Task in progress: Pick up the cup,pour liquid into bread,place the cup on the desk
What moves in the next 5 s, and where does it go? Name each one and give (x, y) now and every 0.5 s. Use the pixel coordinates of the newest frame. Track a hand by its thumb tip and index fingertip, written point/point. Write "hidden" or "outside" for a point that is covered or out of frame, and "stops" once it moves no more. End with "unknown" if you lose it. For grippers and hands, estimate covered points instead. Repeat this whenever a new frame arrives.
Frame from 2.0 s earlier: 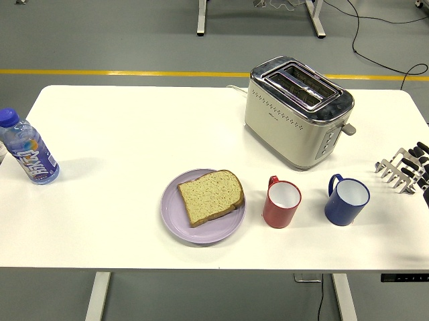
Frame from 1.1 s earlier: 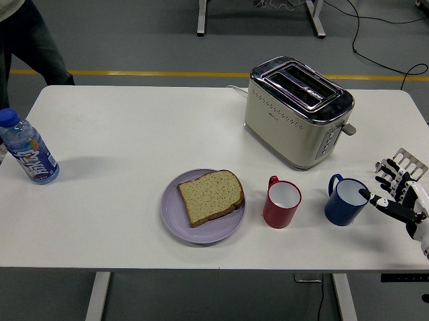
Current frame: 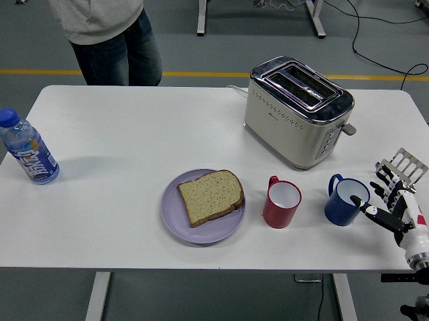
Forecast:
robot hand: (351, 197)/(383, 166) (340, 201)/(371, 170) (332, 203)/(362, 172) (328, 204)/(358, 173) (333, 203)/(362, 173) (330, 203)/(357, 175) (330, 202)/(354, 175) (328, 202)/(353, 177) (328, 202)/(354, 182) (330, 199)/(357, 183) (337, 192)/(365, 179)

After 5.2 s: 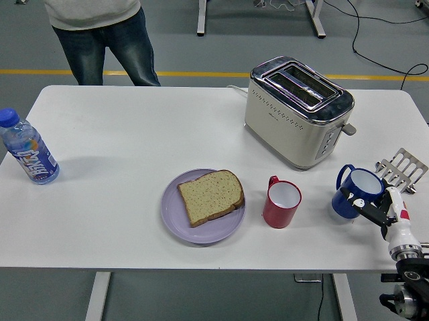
blue mug: (357, 192) (357, 164) (323, 149) (290, 129) (262, 124) (245, 130) (245, 129) (242, 131) (244, 136) (259, 136) (301, 125)
robot hand: (341, 189)/(370, 176) (337, 163)/(369, 144) (303, 154)/(329, 124) (273, 146)/(293, 105) (250, 147)/(260, 102) (239, 152)/(237, 107) (243, 147)/(229, 108) (241, 149)/(225, 112) (240, 157)/(230, 116) (246, 155)/(255, 111) (282, 132)/(309, 96)

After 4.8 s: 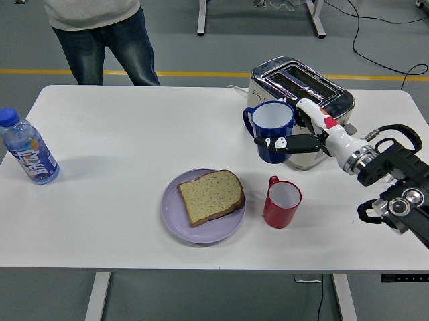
blue mug: (271, 130) (336, 132) (370, 150) (374, 159) (368, 172) (360, 183) (361, 187) (357, 192) (353, 195) (348, 196) (346, 198)
robot hand: (255, 140)/(276, 101) (316, 136)/(346, 106) (350, 150)/(384, 128) (356, 159)/(389, 139) (349, 173)/(382, 153) (340, 185)/(371, 165) (341, 188)/(373, 168) (337, 194)/(368, 174) (333, 196)/(363, 177) (329, 197)/(358, 177) (327, 198)/(355, 178)

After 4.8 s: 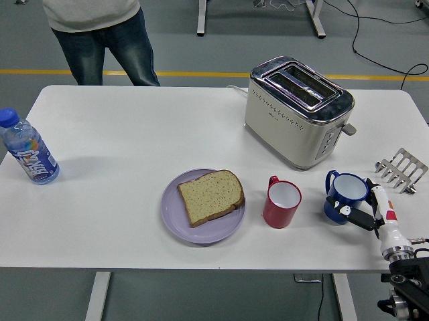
robot hand: (327, 198)/(356, 178) (326, 199)/(355, 179) (325, 201)/(353, 181) (326, 203)/(353, 183) (325, 204)/(353, 184) (325, 205)/(352, 184) (324, 206)/(352, 185) (323, 206)/(351, 185) (323, 206)/(350, 184) (323, 207)/(346, 180) (323, 208)/(345, 178)

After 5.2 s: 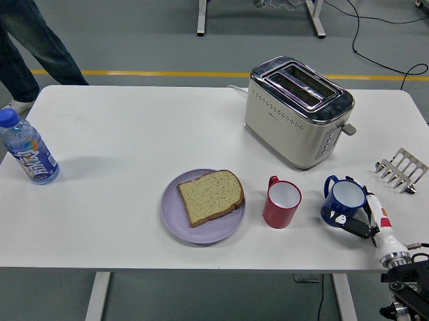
robot hand: (322, 209)/(346, 177) (321, 209)/(349, 174) (321, 209)/(349, 173) (322, 208)/(350, 171) (324, 205)/(353, 168) (326, 201)/(356, 163) (329, 193)/(361, 152) (343, 171)/(378, 136) (392, 171)/(394, 143) (410, 173)/(398, 152) (421, 176)/(409, 156)

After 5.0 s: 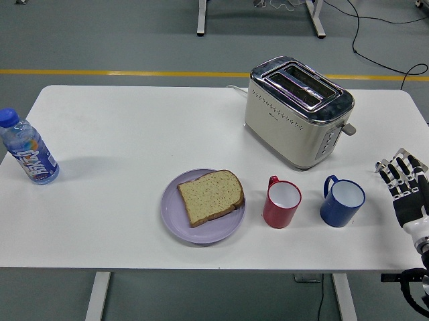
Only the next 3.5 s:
robot hand: (421, 176)/(409, 156) (428, 173)/(416, 153) (428, 170)/(419, 151) (428, 171)/(417, 152) (428, 171)/(417, 153) stops

